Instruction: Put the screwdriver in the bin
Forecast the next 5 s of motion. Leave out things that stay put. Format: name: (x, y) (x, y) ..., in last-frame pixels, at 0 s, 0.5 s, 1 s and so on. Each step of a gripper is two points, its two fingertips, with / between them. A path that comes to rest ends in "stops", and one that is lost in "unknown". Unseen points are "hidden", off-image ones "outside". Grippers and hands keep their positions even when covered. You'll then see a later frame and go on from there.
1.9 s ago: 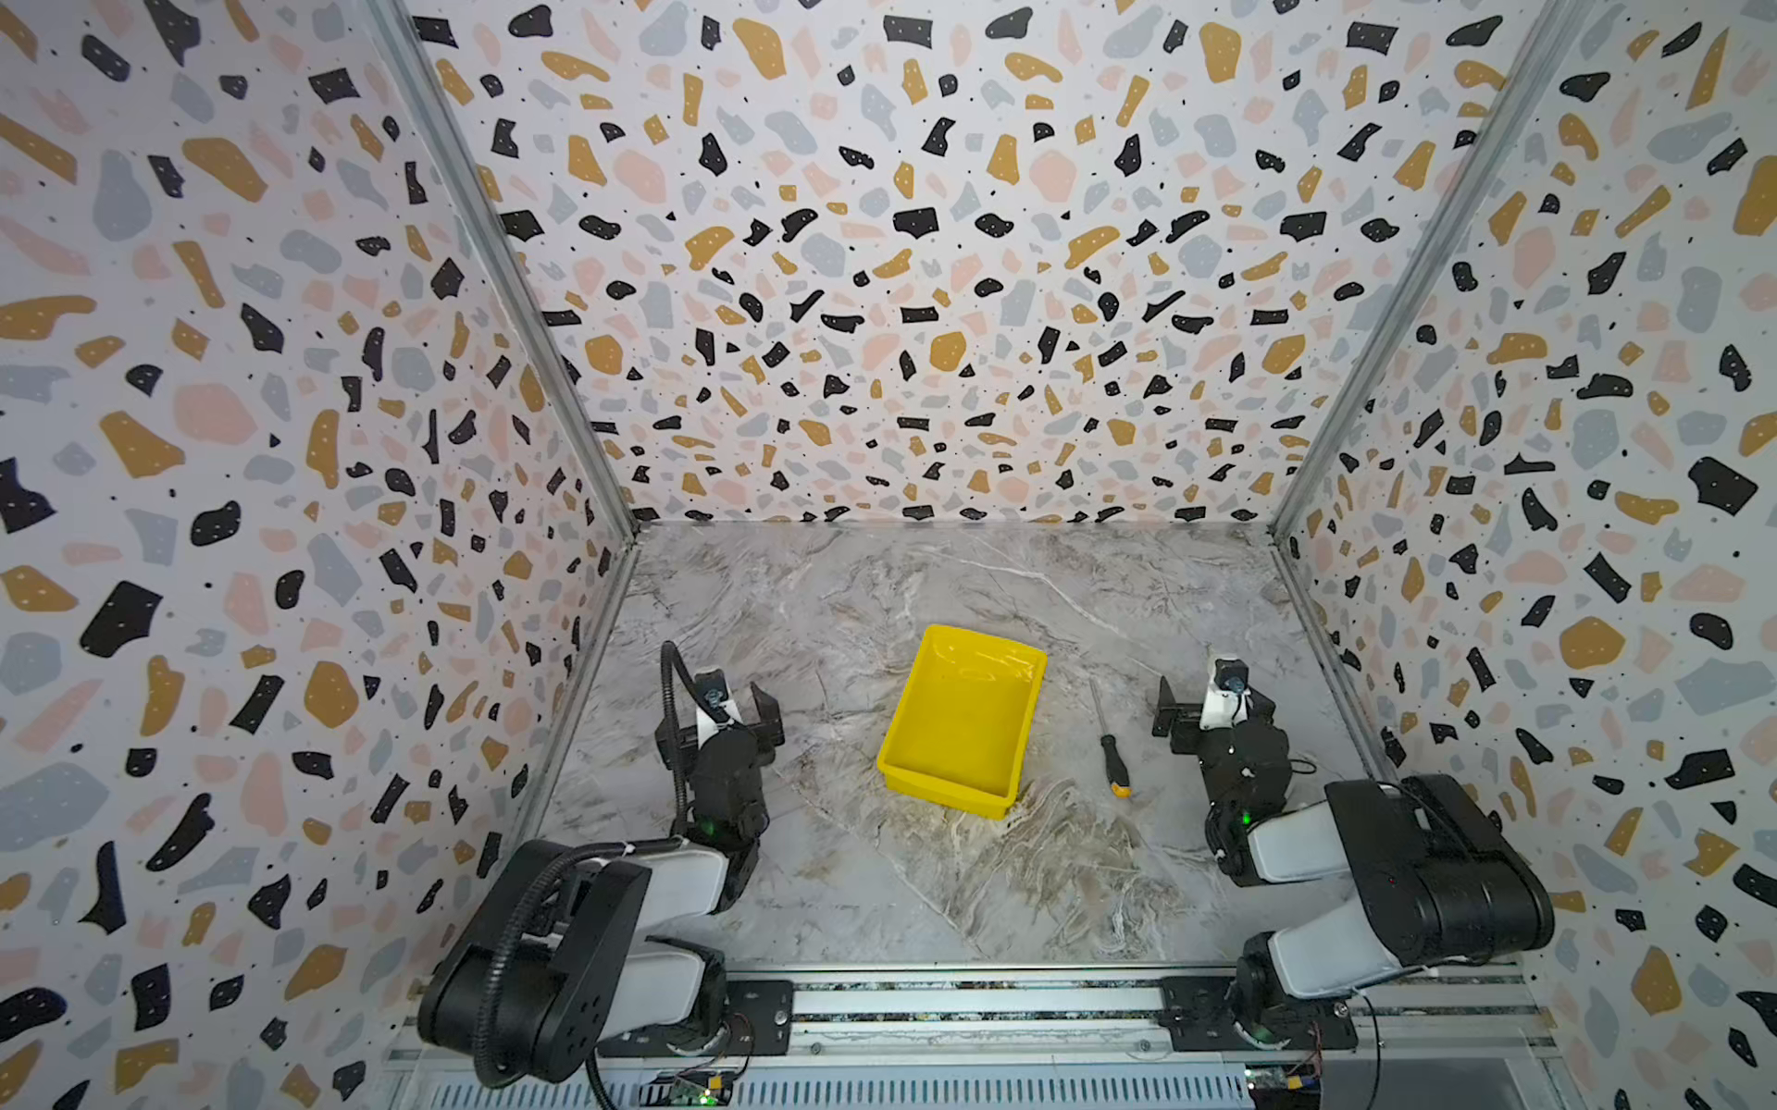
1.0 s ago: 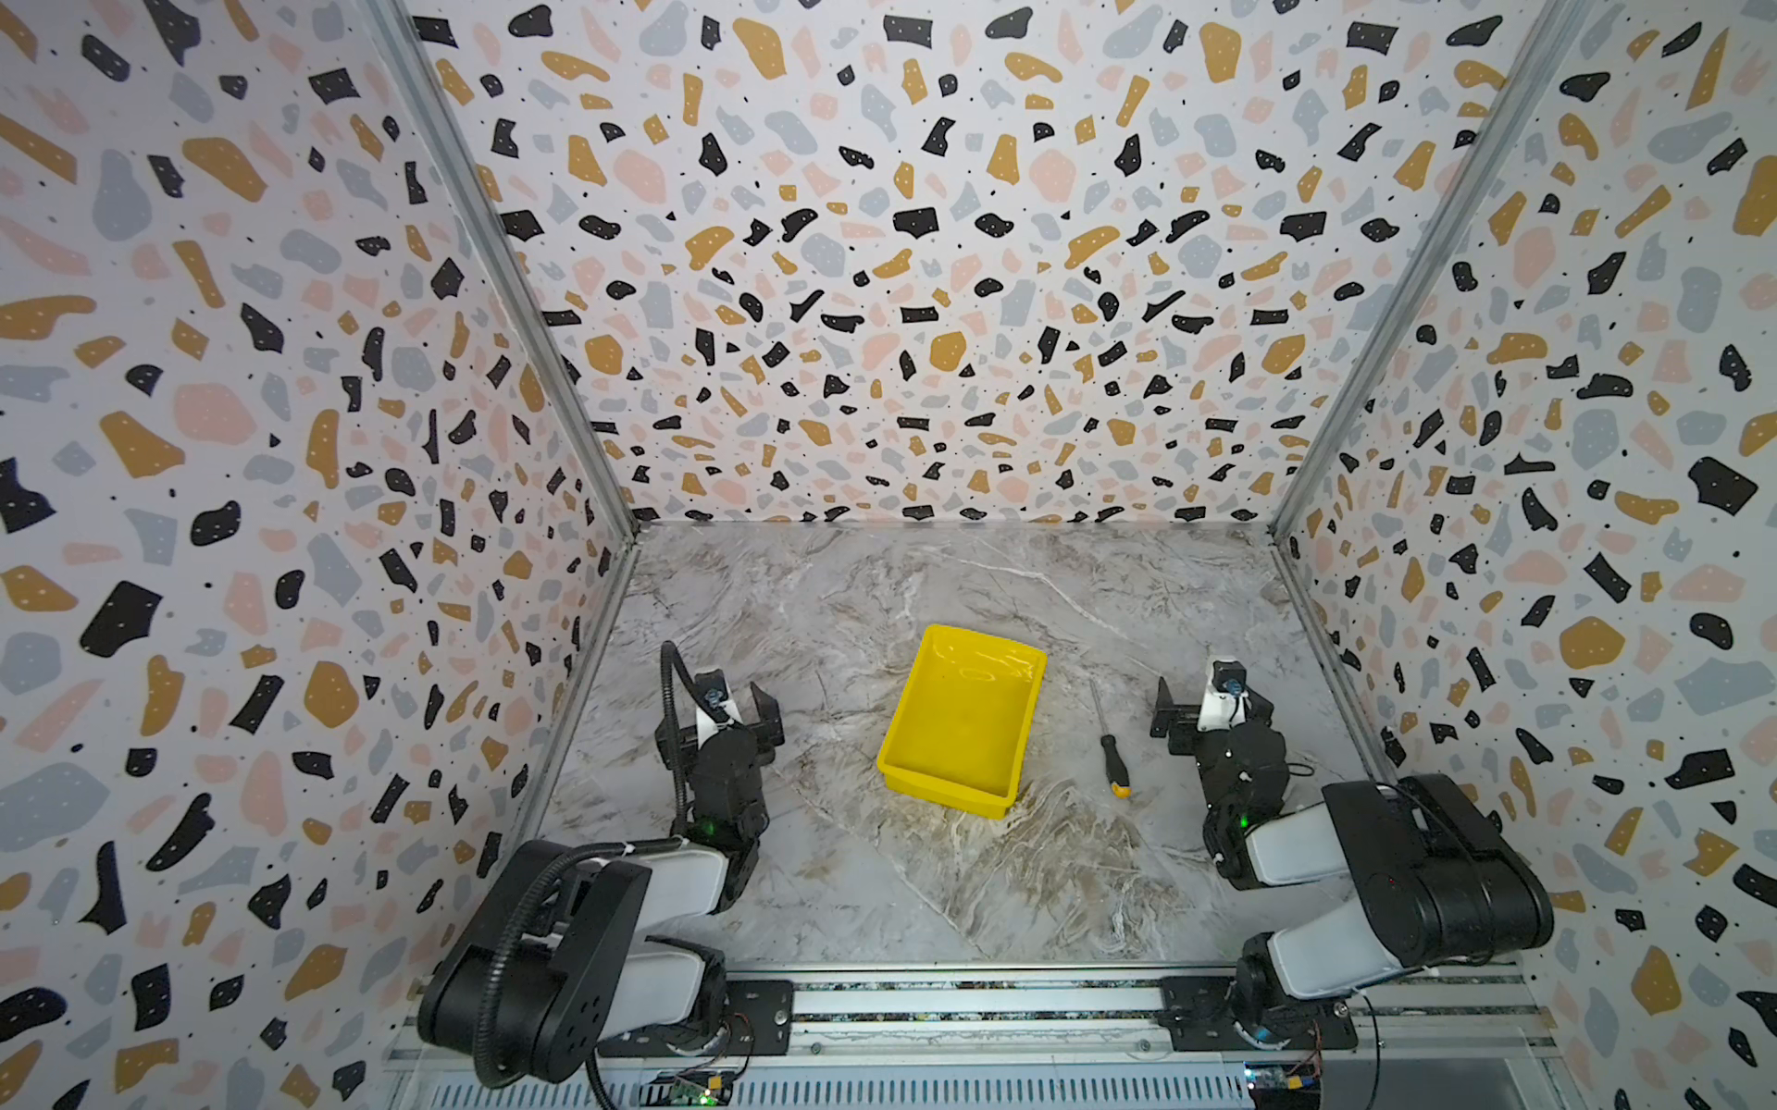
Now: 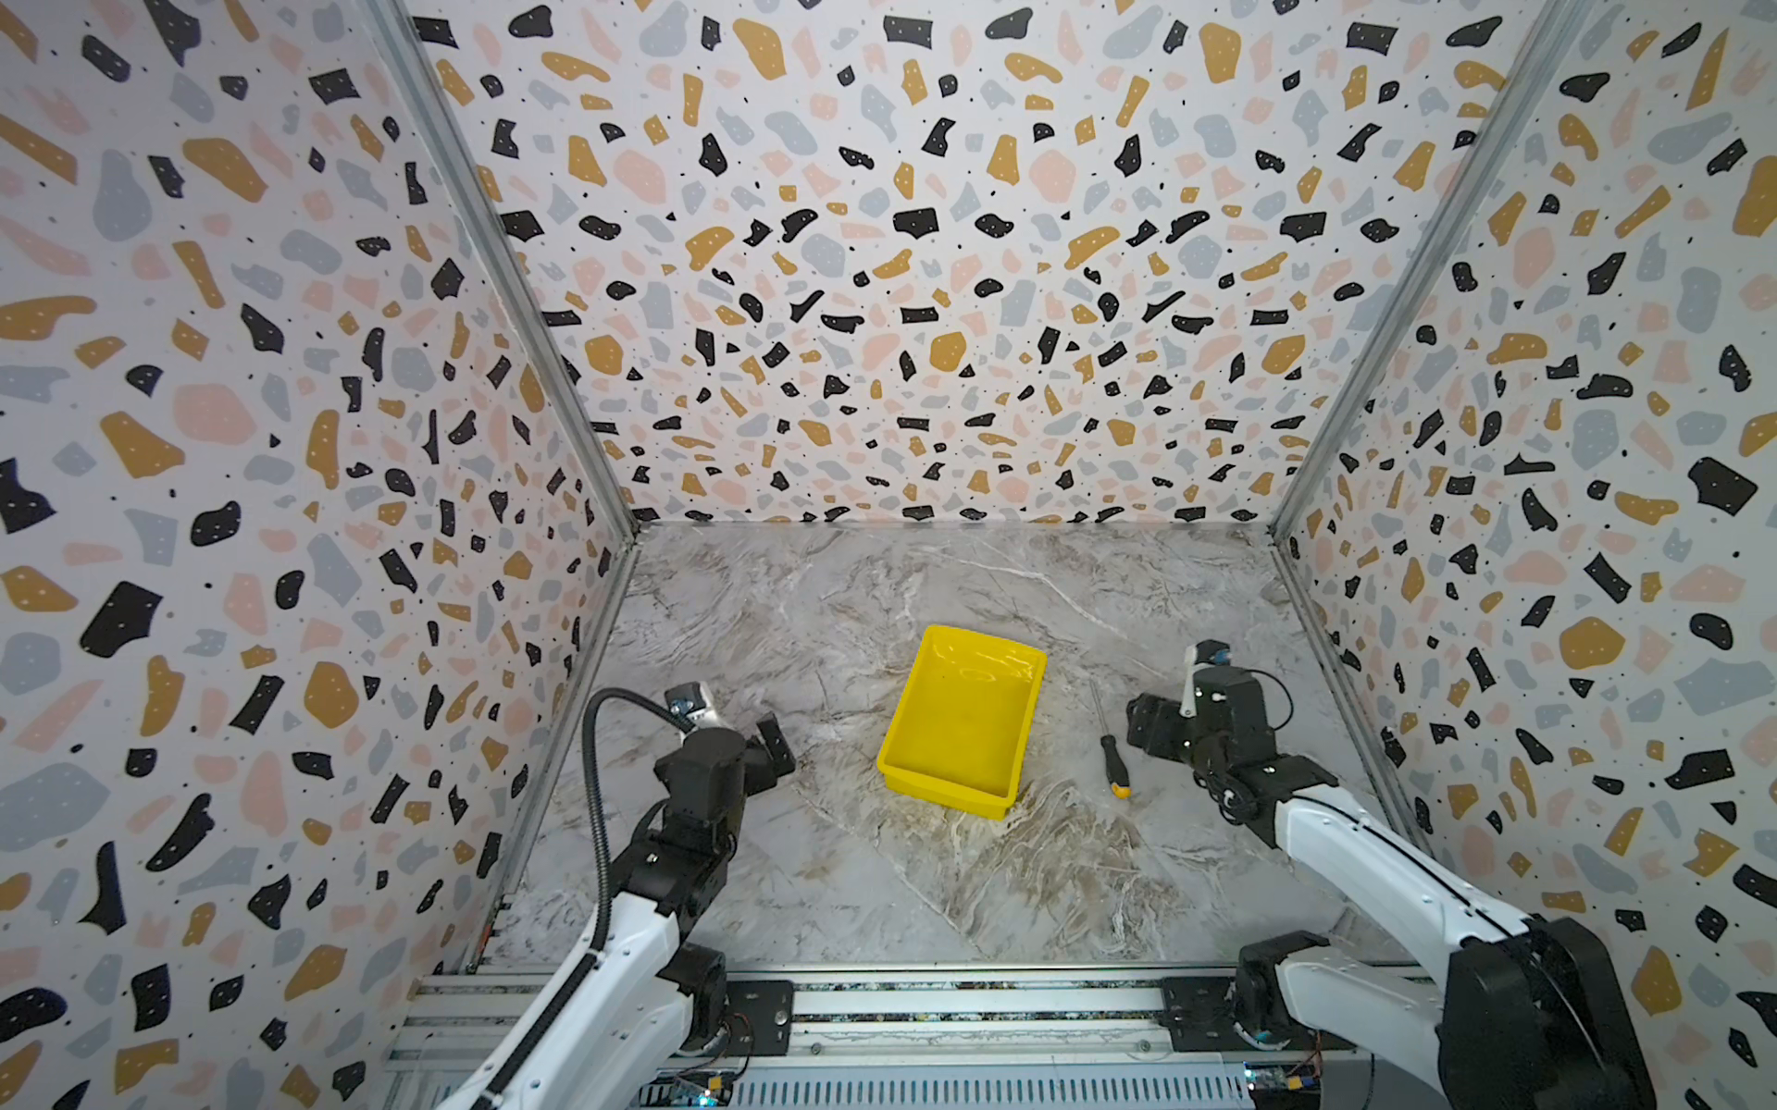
black-handled screwdriver: (1111, 749) (1111, 749) (1111, 749) (1099, 722) (1027, 709) hidden hidden (986, 683) stops
yellow plastic bin: (963, 719) (963, 719) (963, 719) (963, 719) (963, 719) (967, 711) (1013, 677) stops
left gripper: (689, 730)/(769, 716) (669, 752)/(747, 730) (669, 752)/(747, 730) (669, 752)/(747, 730) (669, 752)/(747, 730) (667, 752)/(745, 730) (666, 752)/(744, 730) (688, 732)/(762, 710) (791, 725)/(848, 714) (912, 723)/(949, 726) (981, 720)/(1011, 729)
right gripper: (1130, 702)/(1194, 705) (1105, 741)/(1147, 738) (1097, 760)/(1125, 758) (1089, 737)/(1113, 734) (1016, 724)/(1039, 724) (952, 718)/(975, 724) (991, 692)/(1011, 702) (984, 672)/(1012, 685) (1003, 673)/(1031, 685) (1032, 679)/(1056, 689) (1036, 678)/(1062, 686)

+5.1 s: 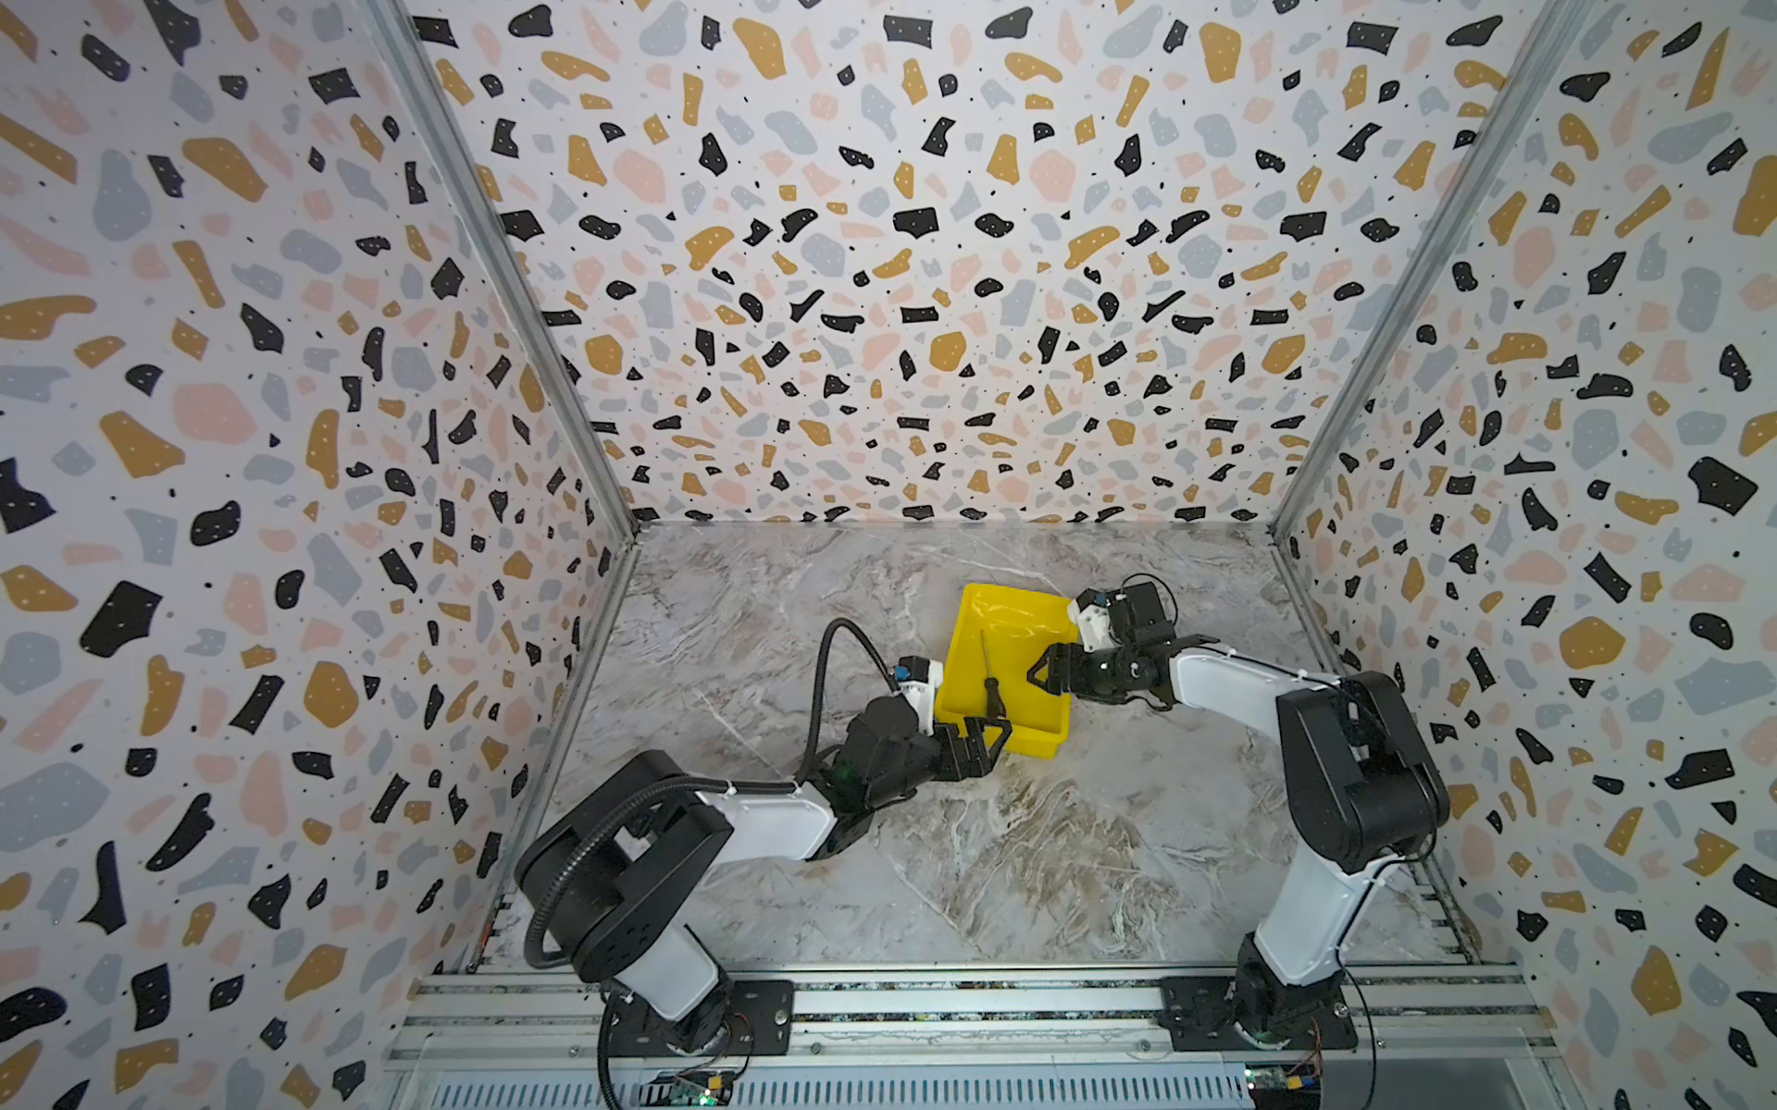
left gripper: (977, 719)/(1011, 727) (888, 677)/(916, 680) (858, 697)/(891, 697) (739, 689)/(817, 673) (708, 707)/(789, 687) (674, 698)/(751, 671) (655, 724)/(738, 703) (629, 732)/(709, 698) (637, 713)/(721, 683) (646, 697)/(730, 668) (663, 710)/(750, 694)
right gripper: (1027, 674)/(1055, 683) (1036, 672)/(1061, 674) (1025, 674)/(1049, 677) (1158, 650)/(1223, 655) (1162, 690)/(1237, 693) (1176, 672)/(1257, 683) stops

